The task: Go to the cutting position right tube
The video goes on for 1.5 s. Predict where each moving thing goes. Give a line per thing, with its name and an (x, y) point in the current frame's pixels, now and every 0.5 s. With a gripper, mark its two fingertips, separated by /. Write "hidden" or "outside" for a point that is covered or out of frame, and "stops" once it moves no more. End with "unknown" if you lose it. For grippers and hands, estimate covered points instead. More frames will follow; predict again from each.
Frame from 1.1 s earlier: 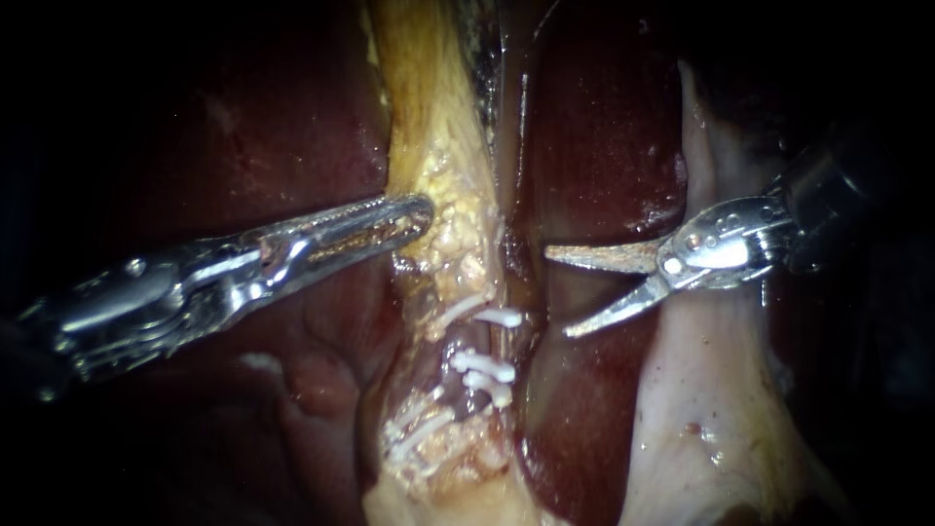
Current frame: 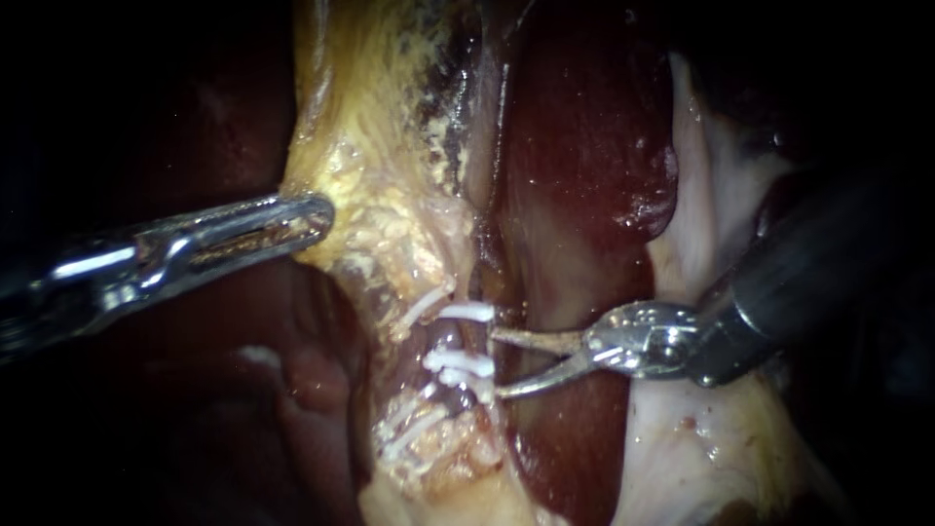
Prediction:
right gripper: (491, 332)/(497, 393) (475, 323)/(470, 376) (437, 321)/(434, 371) (416, 324)/(421, 374)

